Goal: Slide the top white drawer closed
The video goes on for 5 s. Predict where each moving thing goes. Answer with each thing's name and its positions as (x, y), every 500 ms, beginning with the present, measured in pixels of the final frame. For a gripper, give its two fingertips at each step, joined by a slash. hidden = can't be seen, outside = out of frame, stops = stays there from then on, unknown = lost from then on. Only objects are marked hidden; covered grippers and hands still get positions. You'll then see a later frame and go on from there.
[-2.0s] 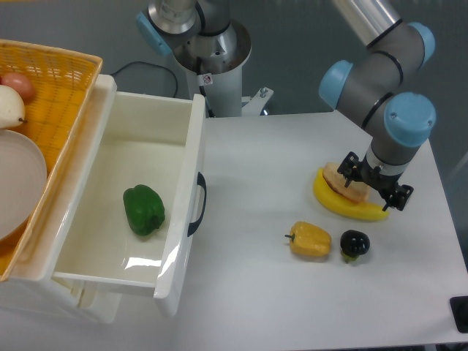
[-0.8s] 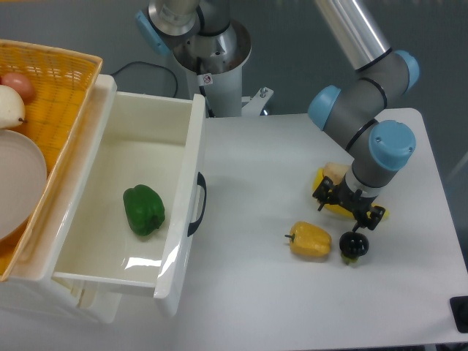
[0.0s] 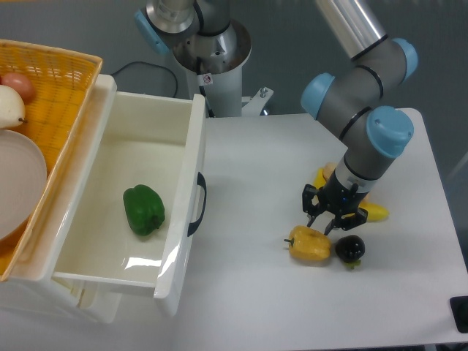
top white drawer with black handle: (132, 199) (132, 199) (132, 199) (132, 199) (132, 199) (131, 199) (126, 197) (119, 197) (112, 196) (107, 195) (100, 194)
green bell pepper: (144, 210) (144, 210) (144, 210) (144, 210) (144, 210) (143, 210) (138, 209) (130, 208) (122, 207) (115, 206) (107, 205)
gripper: (328, 231)/(310, 223) (288, 234)/(284, 232) (251, 229)/(250, 229) (229, 212)/(228, 211) (217, 205)/(216, 205) (210, 200)/(209, 200) (203, 198)/(202, 197) (195, 196)/(193, 195) (187, 195)/(186, 194) (181, 194)/(179, 193) (174, 194)/(171, 193)

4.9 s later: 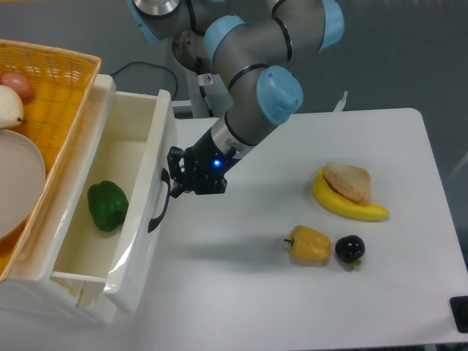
top white drawer with black handle: (101, 195) (93, 194) (85, 193) (78, 192) (71, 191) (67, 191) (63, 190) (58, 191) (55, 193) (52, 193) (50, 192)
green bell pepper: (107, 205) (99, 205) (88, 204) (79, 204) (71, 203) hidden hidden hidden hidden hidden hidden
gripper: (174, 194)/(172, 193) (166, 193)/(163, 191) (153, 192)/(151, 191) (146, 195)/(143, 193) (137, 194)/(134, 192) (132, 196)/(129, 194) (127, 196)/(123, 194) (123, 197)/(119, 195) (122, 200)/(117, 198) (116, 199)/(112, 197) (148, 213)/(131, 204)

